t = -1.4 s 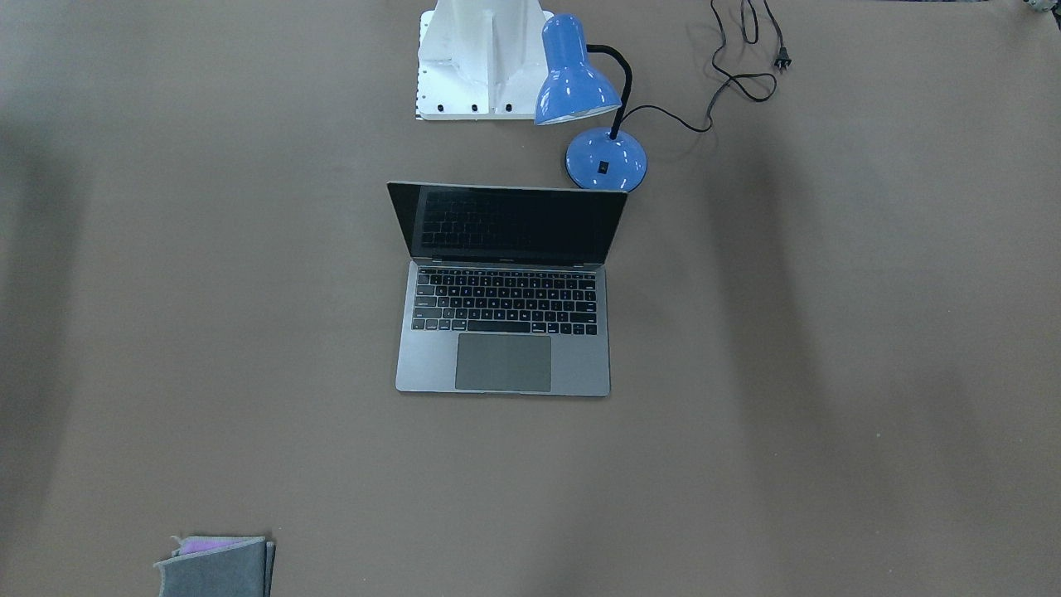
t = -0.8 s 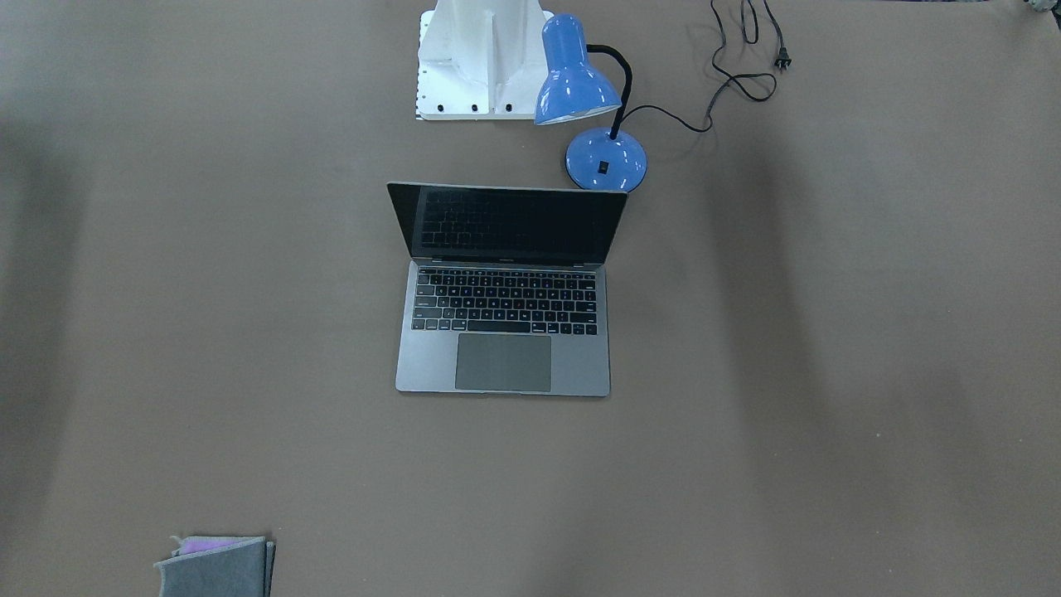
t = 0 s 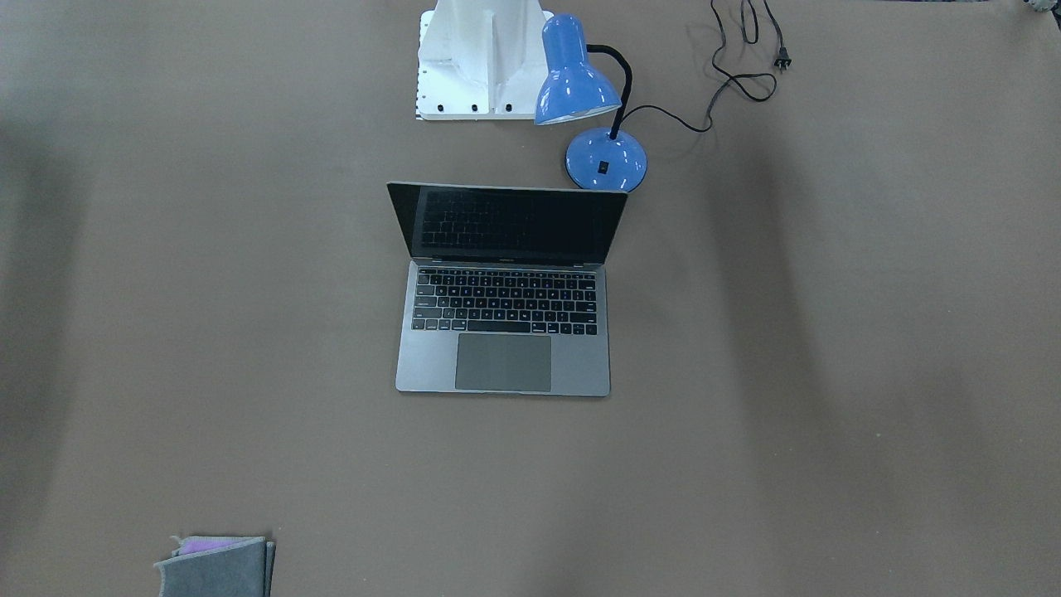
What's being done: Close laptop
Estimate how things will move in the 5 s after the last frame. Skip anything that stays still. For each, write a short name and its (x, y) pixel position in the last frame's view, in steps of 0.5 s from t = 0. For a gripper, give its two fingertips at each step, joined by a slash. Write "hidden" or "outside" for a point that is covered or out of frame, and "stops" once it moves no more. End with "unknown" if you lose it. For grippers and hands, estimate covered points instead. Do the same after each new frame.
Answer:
robot's left gripper: outside outside outside outside outside outside outside outside/(1059, 248) (938, 308)/(883, 298) (779, 293)/(764, 290) (721, 258)/(721, 258)
robot's right gripper: outside outside outside outside outside outside outside outside (17, 286)/outside (154, 289)/(118, 294) (206, 234)/(204, 235)

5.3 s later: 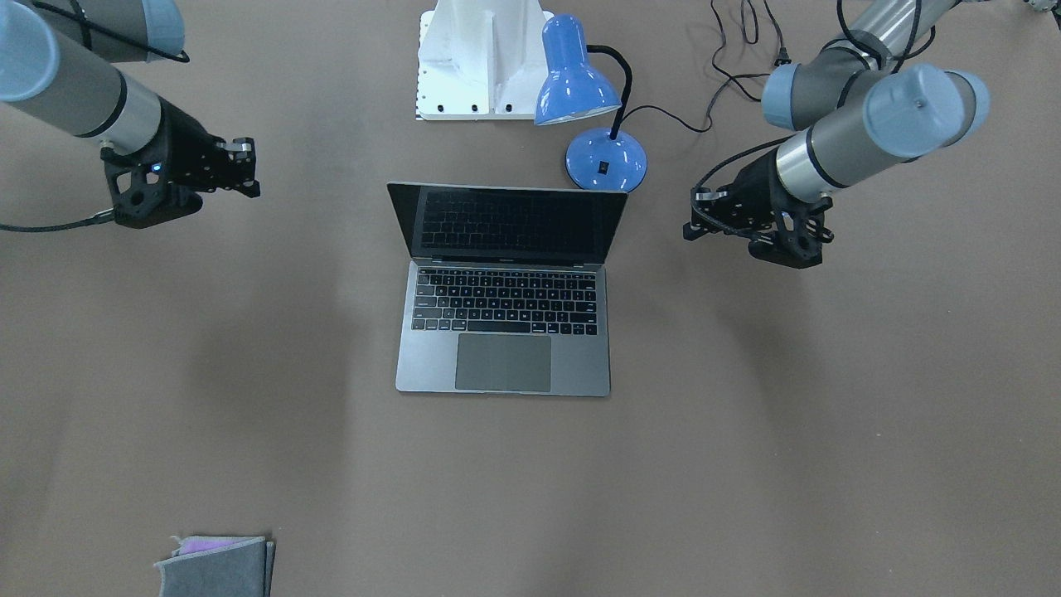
silver laptop: (506, 287) (506, 287) (506, 287) (506, 287) (506, 287) (506, 290) (506, 297) (508, 311) (510, 324) stops
robot's left gripper: (681, 235)/(681, 235) (640, 200)/(640, 200) (615, 179)/(615, 179) (584, 171)/(584, 171) (564, 177)/(564, 177) (567, 205)/(567, 205) (577, 226)/(577, 226) (575, 241)/(575, 241) (574, 266)/(574, 266) (581, 310)/(581, 310) (588, 325)/(588, 325)
robot's right gripper: (261, 189)/(261, 189) (301, 157)/(301, 157) (326, 147)/(326, 147) (349, 143)/(349, 143) (371, 139)/(371, 139) (401, 167)/(401, 167) (416, 213)/(416, 213) (430, 247)/(430, 247) (425, 281)/(425, 281) (427, 306)/(427, 306) (439, 347)/(439, 347)

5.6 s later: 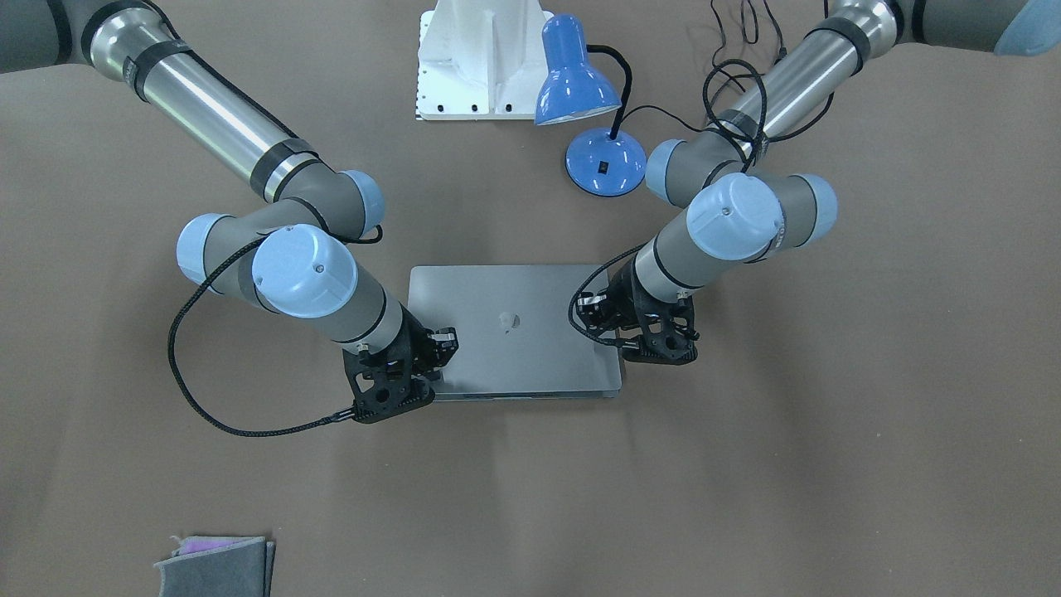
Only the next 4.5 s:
robot's left gripper: (585, 335)/(585, 335) (590, 364)/(590, 364) (596, 376)/(596, 376) (590, 376)/(590, 376) (696, 385)/(656, 384) (998, 391)/(933, 383) outside outside outside outside
robot's right gripper: (437, 374)/(437, 374) (441, 382)/(441, 382) (443, 383)/(443, 383) (428, 396)/(428, 396) (330, 424)/(318, 426) (113, 456)/(46, 473) outside outside outside outside

